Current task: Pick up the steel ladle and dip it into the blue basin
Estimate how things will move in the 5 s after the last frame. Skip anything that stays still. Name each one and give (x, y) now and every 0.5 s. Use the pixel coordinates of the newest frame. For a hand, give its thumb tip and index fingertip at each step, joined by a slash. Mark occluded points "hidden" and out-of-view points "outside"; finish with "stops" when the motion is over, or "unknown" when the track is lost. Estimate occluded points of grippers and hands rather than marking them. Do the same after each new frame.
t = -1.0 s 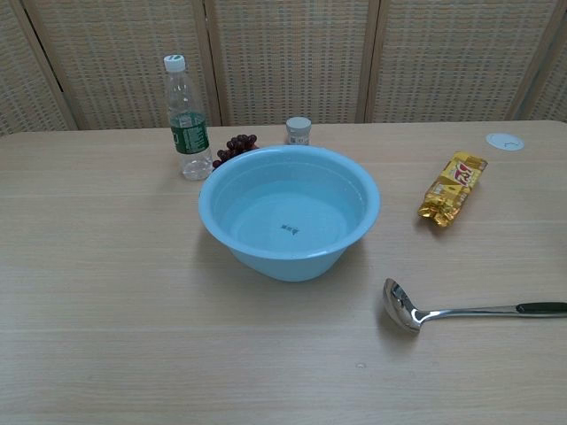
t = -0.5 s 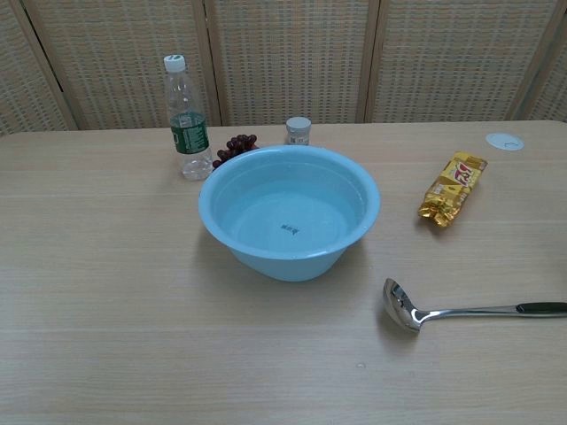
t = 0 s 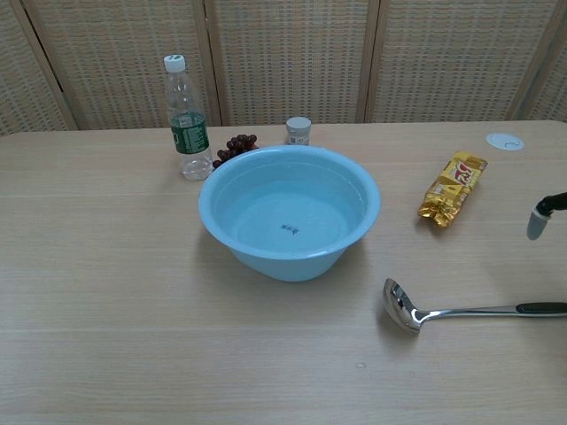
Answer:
steel ladle with black handle: (470, 310) (470, 310) (470, 310) (470, 310) (470, 310) (469, 306) (472, 294) (471, 261) (432, 205) (361, 131) (335, 144)
five-fingered robot hand: (565, 285)/(532, 236) (537, 320)/(512, 282) (522, 320)/(507, 293) (524, 323)/(510, 298) (519, 322)/(509, 302) (526, 310)/(517, 297) (537, 283)/(527, 271) (542, 237)/(529, 226) (502, 174)/(489, 163) (424, 91)/(415, 85) (384, 102)/(376, 95)

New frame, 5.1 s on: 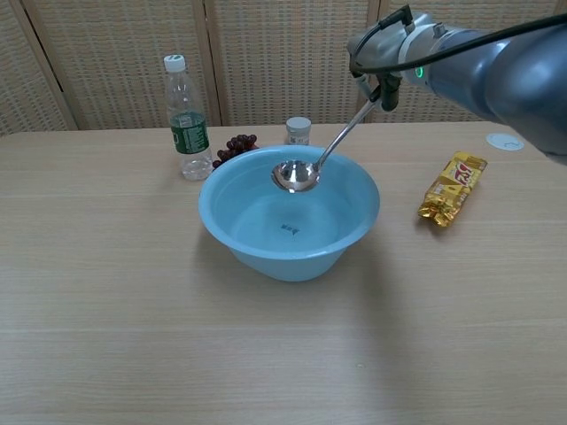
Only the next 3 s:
steel ladle with black handle: (330, 147) (319, 157) (319, 167) (331, 185) (334, 198) (342, 182) (339, 150)
five-fingered robot hand: (376, 104)/(369, 97) (353, 107)/(346, 100) (343, 121)/(336, 115) (359, 142)/(352, 135) (376, 154)/(368, 147) (387, 135)/(377, 128) (390, 112)/(381, 105)

